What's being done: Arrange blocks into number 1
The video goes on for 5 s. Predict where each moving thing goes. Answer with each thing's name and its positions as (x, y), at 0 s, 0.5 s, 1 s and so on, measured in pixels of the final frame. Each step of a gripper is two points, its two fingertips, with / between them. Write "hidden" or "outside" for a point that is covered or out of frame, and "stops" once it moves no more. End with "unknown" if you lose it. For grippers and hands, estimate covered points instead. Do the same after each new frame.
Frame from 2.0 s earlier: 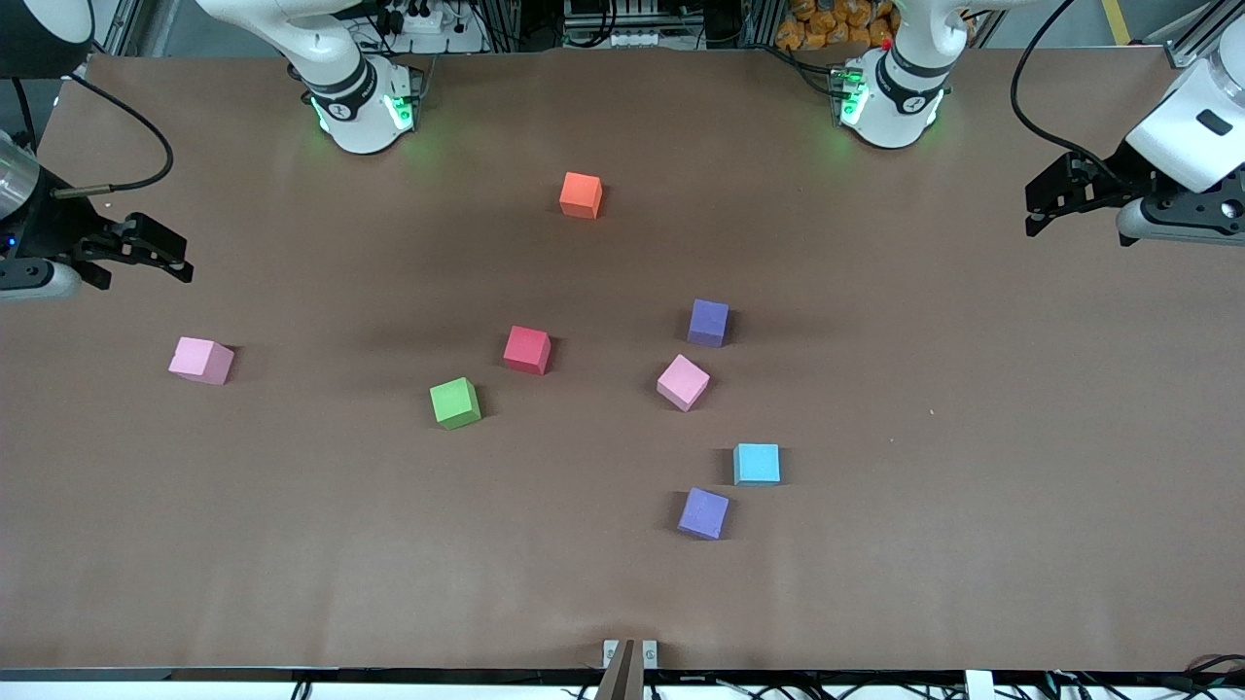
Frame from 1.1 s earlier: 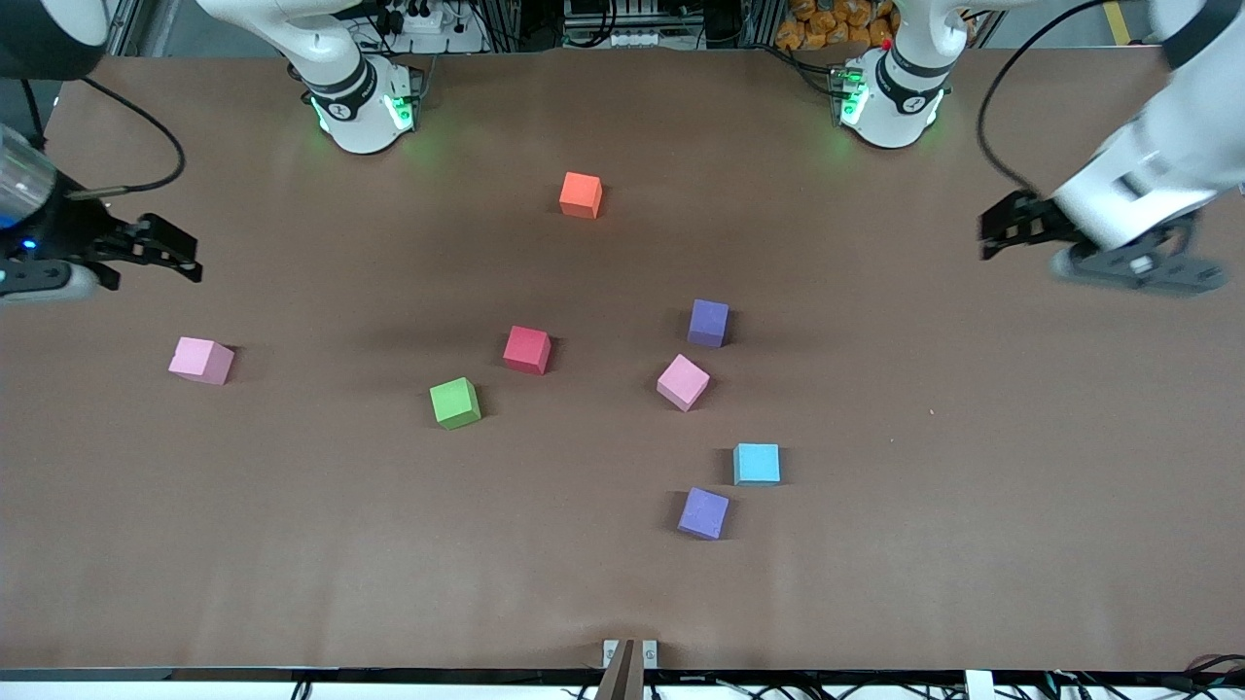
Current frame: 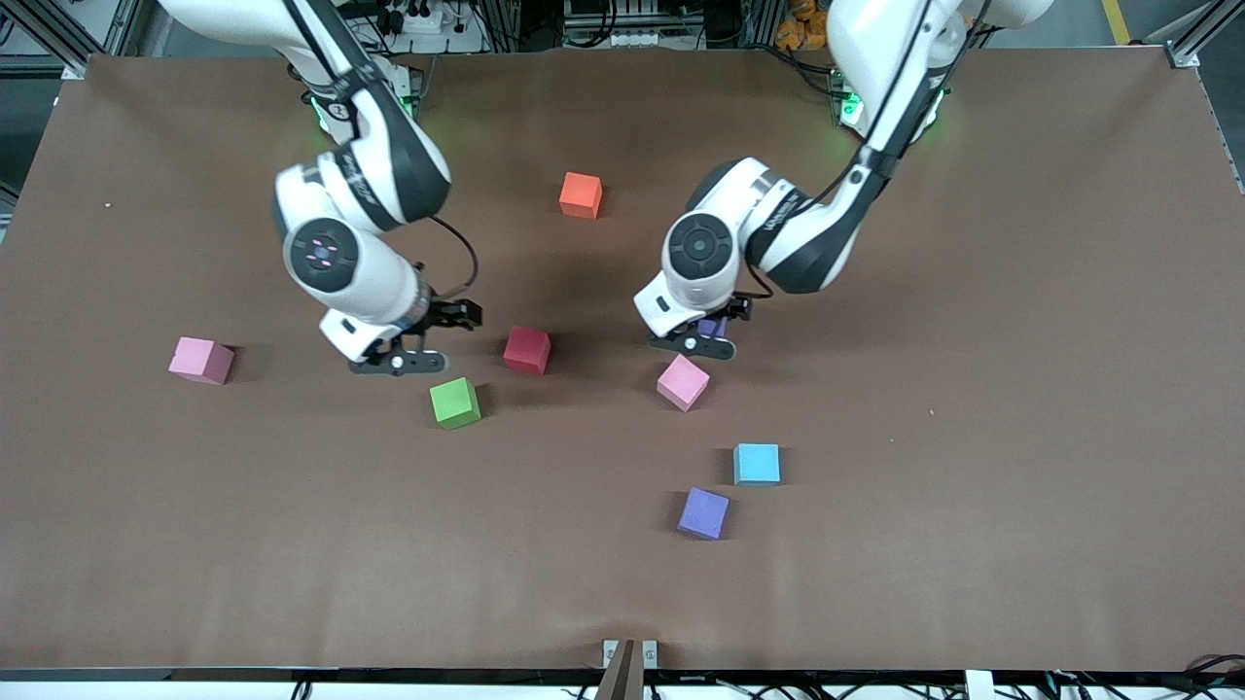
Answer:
red cube: (527, 350) (527, 350) (527, 350) (527, 351) (532, 350) (548, 330) (569, 274) (580, 245) (580, 236) stops
robot's left gripper: (678, 304)/(731, 313) (684, 304)/(735, 312) (691, 306)/(741, 314) (691, 306)/(740, 314) (693, 307)/(742, 315) (695, 308)/(744, 316) (696, 308)/(745, 316) (697, 309)/(743, 316) (706, 313)/(737, 317) stops
robot's right gripper: (411, 325)/(467, 324) (456, 338)/(508, 343) (483, 344)/(533, 350) (491, 347)/(541, 353) (506, 351)/(545, 356) (528, 322)/(560, 324) (550, 263)/(579, 263) (562, 241)/(590, 240) (564, 235)/(592, 233) (562, 228)/(590, 227) (556, 226)/(596, 225)

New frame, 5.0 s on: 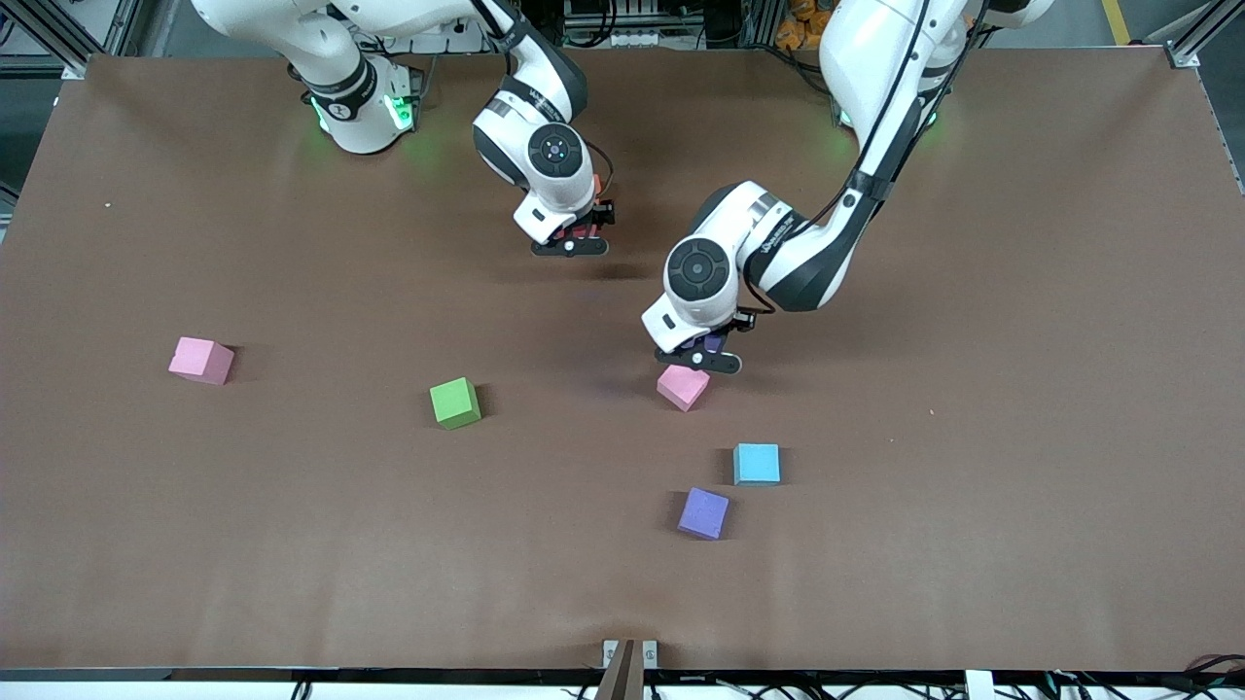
purple cube: (708, 340) (698, 331) (651, 306) (603, 290) (588, 281) (580, 266) (576, 253) hidden hidden hidden hidden
green cube: (455, 402) (455, 402) (455, 402) (455, 402) (457, 404) (452, 407) (446, 410) (441, 408) (436, 407) (461, 386) (520, 341)
robot's left gripper: (700, 320)/(730, 324) (688, 312)/(718, 316) (645, 290)/(675, 290) (593, 275)/(621, 273) (571, 270)/(599, 266) (567, 253)/(594, 250) (565, 239)/(592, 238) (563, 239)/(595, 238) (558, 255)/(606, 252) (628, 354)/(674, 329) (667, 411)/(701, 372)
robot's right gripper: (555, 226)/(597, 225) (532, 249)/(582, 246) (420, 333)/(475, 326) (405, 382)/(459, 373) (423, 404)/(475, 393) (434, 412)/(476, 399) (423, 420)/(454, 411) (412, 419)/(443, 412) (412, 414)/(443, 407) (438, 394)/(469, 389) (530, 338)/(561, 336)

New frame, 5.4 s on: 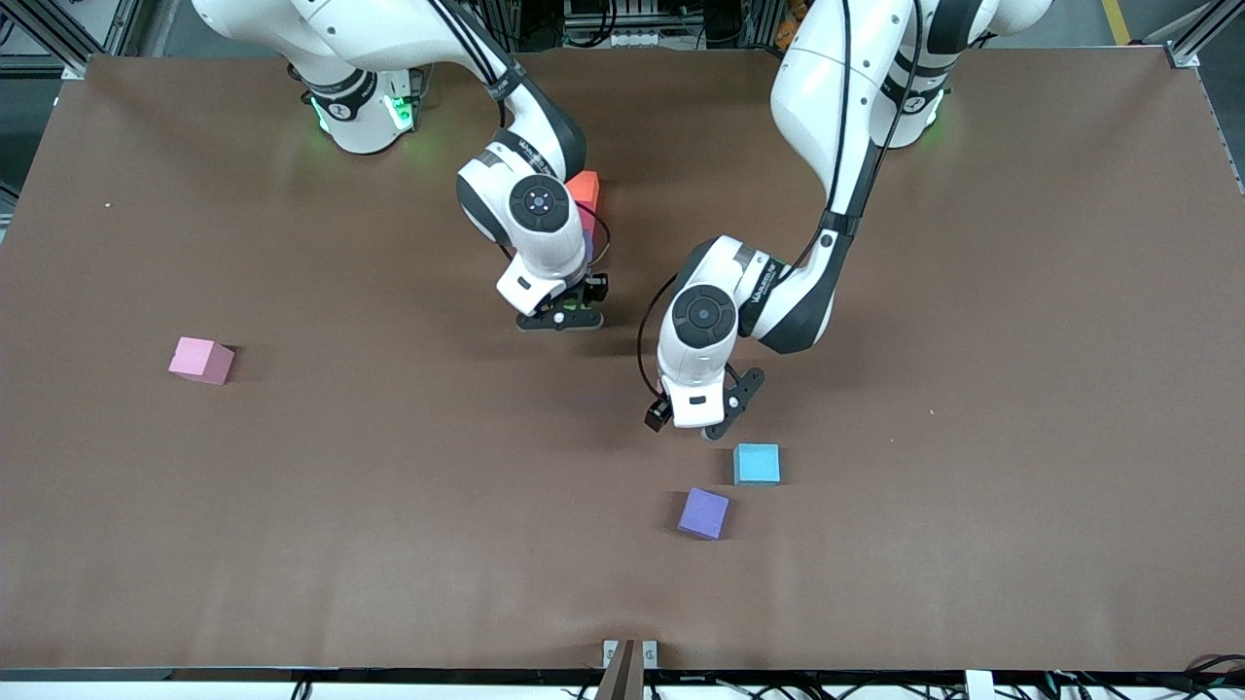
green cube: (568, 305) (571, 293) (572, 285) (572, 282) (572, 281) (572, 280) (572, 280) hidden hidden hidden hidden
pink cube: hidden hidden hidden hidden hidden hidden (654, 358) (618, 336) (587, 320) (576, 313) (572, 310)
robot's left gripper: (665, 418)/(697, 377) (669, 413)/(700, 373) (668, 411)/(699, 371) (674, 399)/(705, 358) (678, 396)/(708, 355) (678, 390)/(701, 363) (652, 379)/(680, 364) (596, 341)/(628, 334) (569, 327)/(600, 324) (564, 318)/(595, 316) (563, 316)/(594, 314)
robot's right gripper: (554, 306)/(583, 304) (556, 293)/(585, 292) (559, 286)/(587, 285) (558, 283)/(589, 283) (540, 294)/(589, 294) (455, 331)/(512, 333) (297, 338)/(361, 342) (186, 299)/(259, 305) (160, 300)/(235, 306) (132, 310)/(207, 313) (67, 286)/(151, 290)

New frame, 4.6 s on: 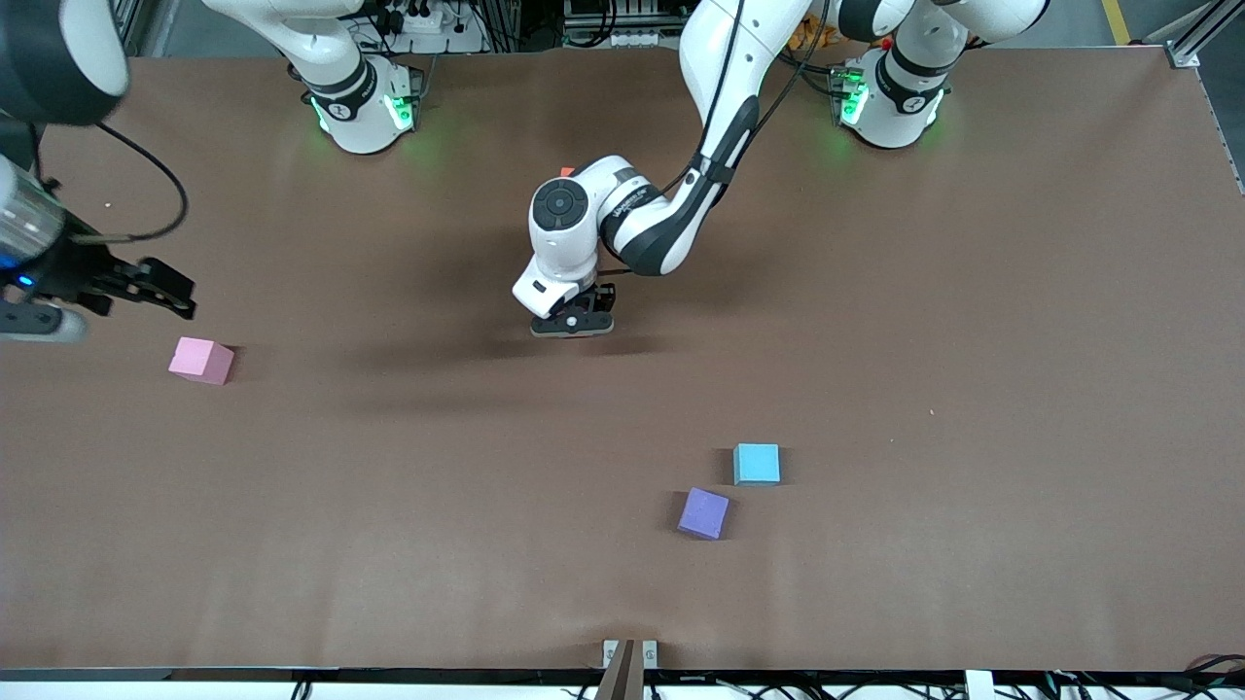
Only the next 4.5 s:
robot's left gripper: (563, 316)/(594, 314) (562, 315)/(593, 312) (551, 310)/(599, 308) (590, 361)/(643, 351) (740, 430)/(802, 412) (902, 418)/(967, 397) (944, 369)/(1020, 364) (977, 285)/(1064, 289) (988, 225)/(1078, 228) (996, 224)/(1088, 229)
robot's right gripper: (113, 308)/(190, 311) (69, 288)/(152, 292) (87, 292)/(166, 294) (91, 293)/(170, 295) (95, 294)/(173, 296) (103, 295)/(180, 295) stops

